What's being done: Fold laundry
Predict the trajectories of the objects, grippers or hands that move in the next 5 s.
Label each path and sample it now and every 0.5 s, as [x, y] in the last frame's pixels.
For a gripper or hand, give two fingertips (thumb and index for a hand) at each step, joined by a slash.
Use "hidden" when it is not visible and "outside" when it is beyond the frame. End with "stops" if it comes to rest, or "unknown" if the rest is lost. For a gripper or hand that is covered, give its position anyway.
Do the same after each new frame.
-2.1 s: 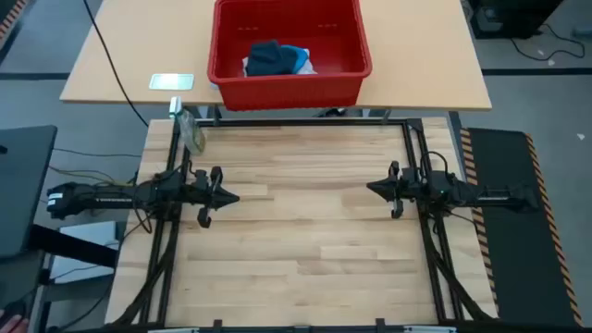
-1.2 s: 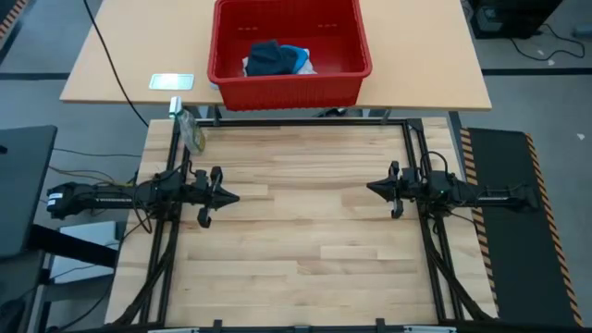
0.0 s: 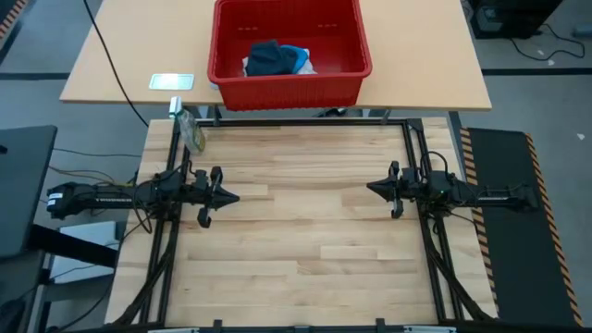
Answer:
robot's left gripper: [240, 200]/[240, 201] [240, 200]/[240, 201] [238, 170]/[239, 170] [252, 148]/[252, 149] [256, 138]/[256, 138] [265, 136]/[265, 136] [276, 123]/[277, 124] [278, 102]/[278, 102] [273, 52]/[276, 52] [281, 59]/[291, 60] [284, 64]/[286, 64]
robot's right gripper: [367, 185]/[367, 184] [367, 185]/[367, 184] [371, 174]/[372, 173] [394, 139]/[394, 139] [383, 145]/[383, 144] [380, 126]/[381, 126] [369, 115]/[370, 115] [357, 114]/[357, 114] [345, 100]/[347, 100] [344, 99]/[351, 98] [345, 98]/[353, 97]

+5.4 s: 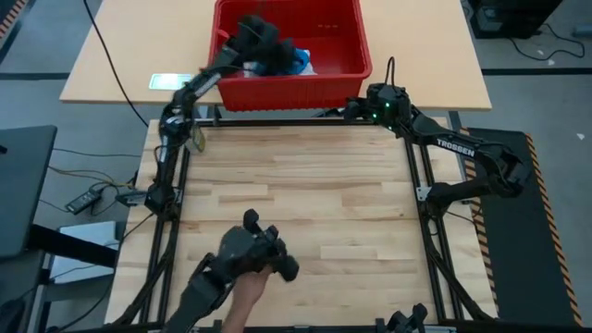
dark navy garment: [275, 59] [279, 64] [286, 153] [287, 169] [280, 174] [278, 174] [278, 174] [278, 174] [278, 177] [279, 184] [281, 189]
robot's left gripper: [292, 47]/[292, 47] [289, 50]/[289, 51] [296, 138]/[296, 138] [296, 169]/[296, 169] [269, 172]/[272, 176] [285, 170]/[286, 181] [289, 183]/[290, 195] [286, 182]/[287, 190] [296, 154]/[297, 155] [288, 154]/[288, 154] [291, 171]/[291, 172]
robot's right gripper: [346, 98]/[350, 98] [347, 98]/[347, 98] [336, 119]/[337, 119] [332, 150]/[335, 148] [323, 164]/[331, 160] [326, 159]/[333, 155] [327, 160]/[333, 154] [329, 161]/[334, 155] [330, 163]/[336, 158] [321, 162]/[322, 154] [305, 174]/[307, 161]

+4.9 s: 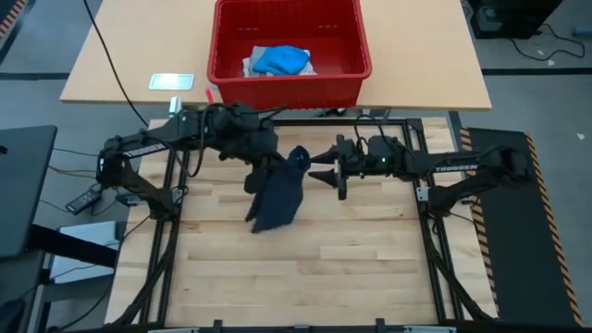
dark navy garment: [280, 191] [286, 185] [292, 179] [297, 168] [303, 181] [308, 206] [306, 186] [306, 166] [304, 204] [307, 199] [309, 194]
robot's left gripper: [288, 167]/[288, 168] [291, 184]/[291, 185] [290, 173]/[290, 175] [286, 146]/[286, 147] [288, 187]/[288, 188] [289, 228]/[289, 229] [298, 176]/[298, 177] [293, 169]/[294, 170] [290, 218]/[290, 219] [290, 175]/[290, 175] [296, 170]/[299, 173]
robot's right gripper: [307, 173]/[308, 160] [306, 180]/[308, 168] [306, 189]/[305, 177] [308, 151]/[309, 149] [316, 185]/[317, 184] [315, 231]/[315, 231] [313, 168]/[314, 167] [316, 169]/[317, 168] [314, 216]/[315, 216] [314, 189]/[315, 189] [320, 184]/[324, 184]

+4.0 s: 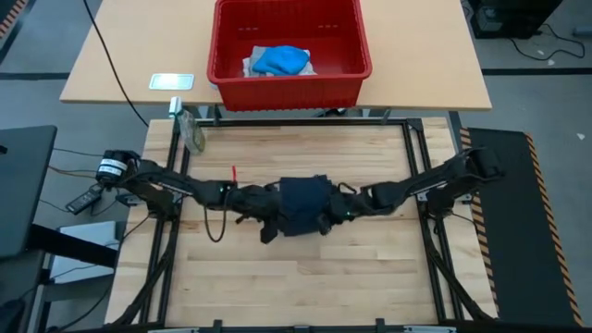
dark navy garment: [304, 204] [307, 199] [309, 194] [311, 190] [310, 189] [296, 192] [253, 219] [241, 231] [229, 243] [222, 251] [222, 251]
robot's left gripper: [290, 218]/[290, 219] [290, 175]/[290, 175] [296, 170]/[299, 173] [300, 168]/[304, 175] [306, 179]/[310, 185] [287, 188]/[293, 194] [230, 216]/[235, 223] [206, 248]/[212, 255] [206, 252]/[212, 259] [222, 215]/[229, 222] [243, 116]/[250, 119]
robot's right gripper: [314, 216]/[315, 216] [314, 189]/[315, 189] [320, 184]/[324, 184] [320, 167]/[330, 164] [308, 163]/[316, 159] [308, 166]/[315, 161] [313, 181]/[321, 176] [312, 195]/[319, 190] [300, 184]/[306, 179] [295, 151]/[301, 145] [317, 81]/[324, 75]

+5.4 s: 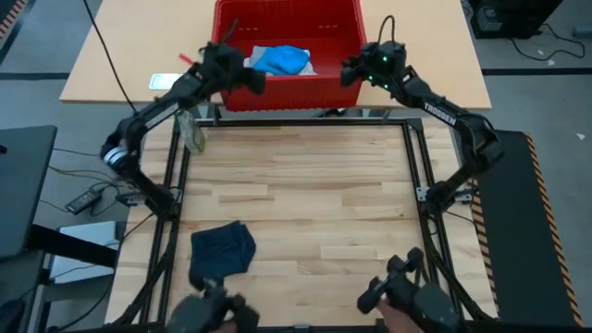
bright blue garment: [281, 61] [282, 66] [282, 76] [283, 82] [282, 85] [281, 91] [280, 82] [278, 78] [283, 167] [291, 205] [294, 209]
red plastic basket: [290, 51] [287, 50] [291, 52] [295, 54] [297, 59] [298, 67] [297, 71] stops
grey garment: [272, 66] [273, 70] [274, 78] [275, 84] [276, 84] hidden hidden [271, 97] stops
white garment: [282, 68] [285, 74] [287, 81] [288, 85] [287, 89] [286, 94] [286, 98] stops
hand on the left: [235, 324]/[223, 315] outside outside outside [268, 311]/[255, 303] [272, 299]/[260, 291] [270, 299]/[259, 291] outside outside outside outside
robot's left gripper: [254, 70]/[262, 73] [267, 96]/[274, 100] [269, 110]/[275, 116] [273, 95]/[280, 100] [274, 68]/[282, 72] [276, 91]/[284, 94] [283, 68]/[283, 68] [267, 52]/[267, 52] [281, 144]/[281, 144] [301, 190]/[301, 190] [326, 212]/[327, 219]
robot's right gripper: [342, 61]/[349, 58] [343, 94]/[349, 91] [343, 104]/[349, 101] [344, 108]/[350, 105] [340, 111]/[346, 108] [337, 119]/[343, 115] [347, 108]/[353, 105] [340, 88]/[345, 85] [339, 120]/[343, 118] [360, 168]/[366, 166] [366, 218]/[371, 216]

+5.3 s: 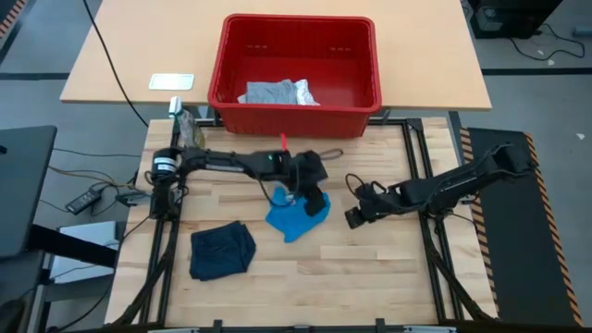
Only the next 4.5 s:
bright blue garment: [296, 212] [294, 212] [292, 212] [297, 211] [313, 209] [325, 208] stops
robot's left gripper: [321, 195]/[326, 204] [282, 175]/[287, 184] [269, 176]/[273, 183] [267, 170]/[270, 177] [287, 164]/[290, 172] [302, 172]/[304, 180] [325, 189]/[325, 197] [315, 191]/[317, 199] [321, 180]/[323, 187] [315, 175]/[317, 183]
robot's right gripper: [346, 218]/[350, 217] [325, 202]/[331, 201] [312, 198]/[316, 198] [316, 187]/[317, 186] [334, 172]/[334, 171] [352, 228]/[352, 227] [350, 231]/[352, 226] [355, 219]/[359, 217] [350, 219]/[354, 216] [348, 222]/[353, 216]

